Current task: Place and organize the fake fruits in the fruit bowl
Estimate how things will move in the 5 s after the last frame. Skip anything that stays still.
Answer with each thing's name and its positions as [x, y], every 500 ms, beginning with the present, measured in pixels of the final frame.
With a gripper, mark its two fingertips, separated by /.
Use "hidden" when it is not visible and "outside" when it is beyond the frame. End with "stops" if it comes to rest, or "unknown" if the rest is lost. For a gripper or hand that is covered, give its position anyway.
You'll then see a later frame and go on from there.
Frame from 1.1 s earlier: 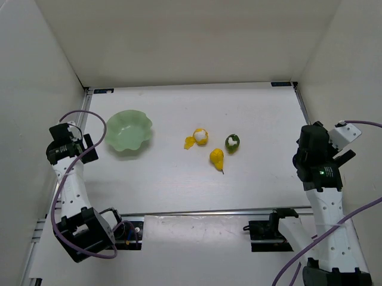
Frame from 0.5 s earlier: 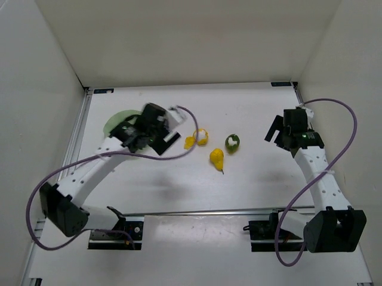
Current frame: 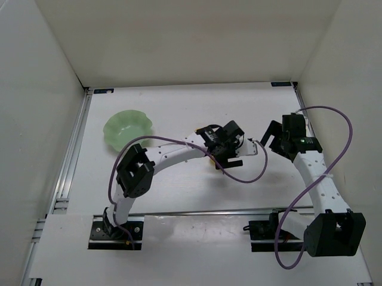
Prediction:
yellow pear: [217, 159] [217, 159] [219, 161] [182, 125] [130, 119] [126, 128] stops
green lime with white patch: hidden [232, 143] [232, 143] [232, 143] [232, 143] [230, 144] [211, 132] [149, 118] [131, 133] [134, 136] [134, 136]
robot's left gripper: [221, 145]/[224, 164] [213, 151]/[216, 167] [214, 156]/[216, 166] [190, 130]/[197, 139] [118, 131]/[129, 132] [104, 132]/[124, 133] [78, 132]/[100, 130] [74, 145]/[96, 141] [75, 146]/[97, 142] [133, 115]/[151, 123] [201, 130]/[212, 142]
robot's right gripper: [264, 143]/[283, 153] [264, 149]/[284, 158] [263, 149]/[283, 157] [259, 147]/[278, 156] [234, 140]/[252, 146] [222, 139]/[238, 144] [210, 131]/[220, 132] [133, 110]/[140, 115] [124, 123]/[139, 128] [226, 100]/[243, 110] [270, 132]/[286, 147]

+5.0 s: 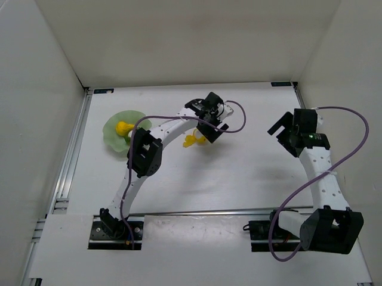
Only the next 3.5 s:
partly peeled yellow lemon: [196, 138] [193, 136] [187, 133] [118, 115] [117, 135] stops
robot's left gripper: [201, 129]/[213, 141] [193, 131]/[204, 142] [186, 131]/[195, 140] [111, 113]/[125, 116] [102, 116]/[122, 118] [80, 130]/[102, 129] [70, 146]/[93, 140] [69, 147]/[92, 141]
robot's right gripper: [271, 133]/[287, 147] [272, 135]/[289, 149] [271, 135]/[288, 149] [269, 140]/[285, 154] [270, 138]/[286, 152] [269, 140]/[286, 154] stops

